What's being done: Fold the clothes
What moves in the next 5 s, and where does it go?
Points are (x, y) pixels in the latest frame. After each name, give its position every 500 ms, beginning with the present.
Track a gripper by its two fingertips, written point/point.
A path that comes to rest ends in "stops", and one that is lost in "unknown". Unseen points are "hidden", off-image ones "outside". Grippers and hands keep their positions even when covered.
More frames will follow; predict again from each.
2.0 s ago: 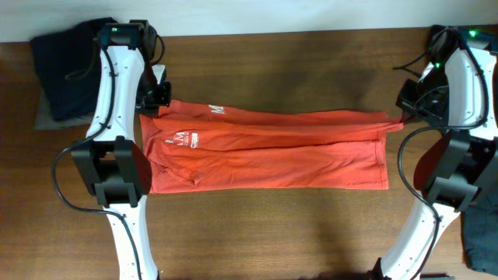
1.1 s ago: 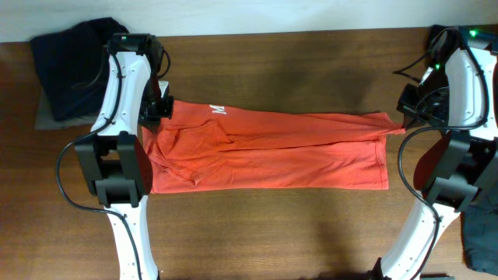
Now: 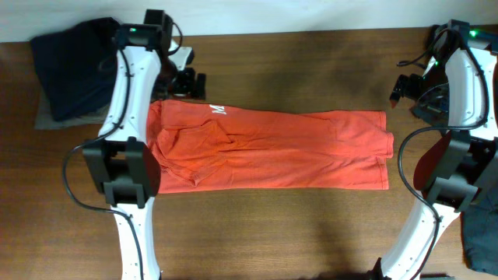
red-orange t-shirt: (262, 148) (262, 148) (262, 148) (262, 148) (262, 148) (262, 148) (271, 149) (292, 149) (294, 149) (285, 149) (285, 149)
robot's left gripper: (172, 98)/(205, 99) (218, 85)/(250, 95) (210, 83)/(243, 94) (208, 84)/(241, 96) stops
robot's right gripper: (393, 106)/(429, 120) (399, 113)/(436, 122) (395, 123)/(420, 135) (388, 134)/(408, 145) (377, 135)/(393, 146) (354, 138)/(367, 145) (369, 148)/(369, 148) (410, 143)/(410, 143) (386, 139)/(386, 139) (367, 142)/(368, 142) (355, 135)/(378, 138)

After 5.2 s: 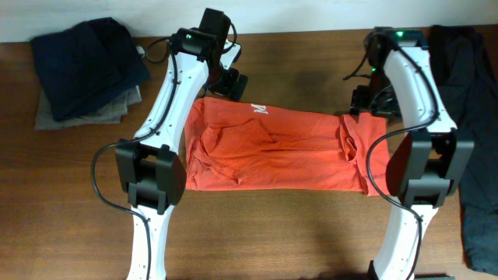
robot's left gripper: (205, 85)/(238, 96) (205, 85)/(238, 96) (204, 85)/(237, 96) (198, 84)/(231, 94) stops
robot's right gripper: (359, 121)/(389, 125) (361, 150)/(377, 153) (363, 164)/(380, 166) (341, 170)/(380, 171) (355, 176)/(379, 176) (361, 186)/(378, 186) (372, 186)/(372, 186) (358, 188)/(358, 188) (355, 160)/(394, 168) (390, 133)/(414, 147) (378, 136)/(397, 146)

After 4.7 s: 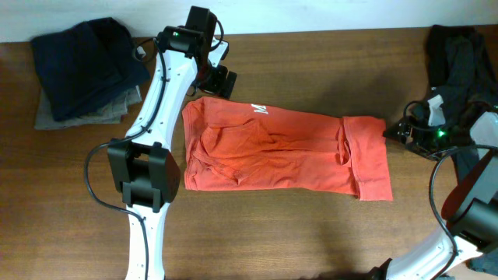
red-orange t-shirt: (286, 149) (286, 149) (286, 149) (287, 150) (317, 146) (315, 145) (306, 145) stops
robot's right gripper: (383, 133)/(404, 145) (375, 135)/(392, 145) (363, 143)/(374, 149) (370, 152)/(370, 152) (410, 134)/(410, 135) (377, 127)/(378, 127) (347, 132)/(372, 133) (345, 126)/(370, 127) (309, 127)/(331, 126) (358, 135)/(387, 134) (356, 156)/(381, 154)

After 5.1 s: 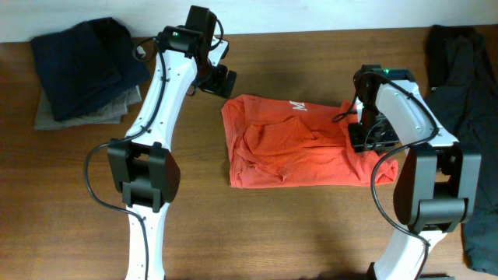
robot's right gripper: (362, 155)/(376, 154) (365, 159)/(367, 159) (324, 146)/(349, 146) (334, 165)/(364, 163) (363, 164)/(363, 164) (352, 161)/(361, 161) (337, 152)/(348, 153) (347, 137)/(348, 137) (329, 173)/(329, 173) (351, 153)/(352, 153) (339, 182)/(341, 184)

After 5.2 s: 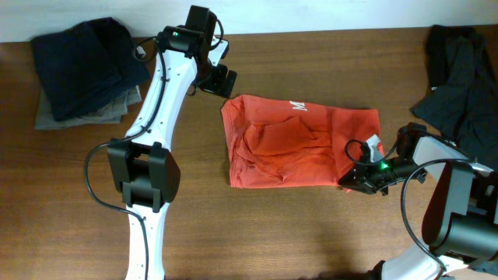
robot's right gripper: (340, 182)/(342, 184) (342, 183)/(343, 184) (351, 113)/(351, 113) (329, 112)/(329, 112) (327, 115)/(327, 116) (335, 137)/(335, 137) (326, 170)/(326, 170) (334, 159)/(334, 159) (329, 185)/(330, 186) (335, 155)/(338, 157) (338, 119)/(360, 125)

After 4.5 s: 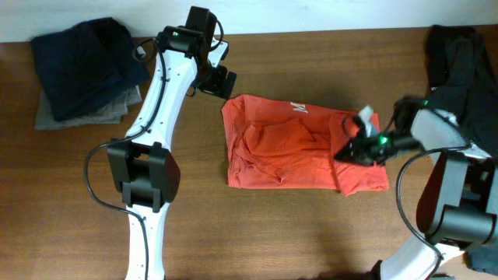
red-orange t-shirt: (303, 145) (303, 145) (303, 145) (304, 145) (304, 145) (305, 145) (291, 142) (250, 135) (224, 130) (229, 130) (237, 130)
robot's left gripper: (194, 84)/(228, 93) (193, 87)/(224, 90) (208, 120)/(231, 118) (217, 146)/(237, 139) (235, 147)/(250, 138) (247, 148)/(265, 140) (243, 145)/(244, 145) (185, 137)/(186, 137) (164, 113)/(166, 113) (195, 113)/(197, 113) (208, 102)/(210, 102)
robot's right gripper: (335, 155)/(338, 157) (338, 119)/(360, 125) (347, 108)/(375, 116) (349, 107)/(378, 115) (350, 105)/(378, 114) (350, 106)/(378, 114) (349, 107)/(378, 117) (349, 109)/(377, 118) (326, 118)/(355, 125) (293, 126)/(311, 129) (285, 134)/(295, 136)

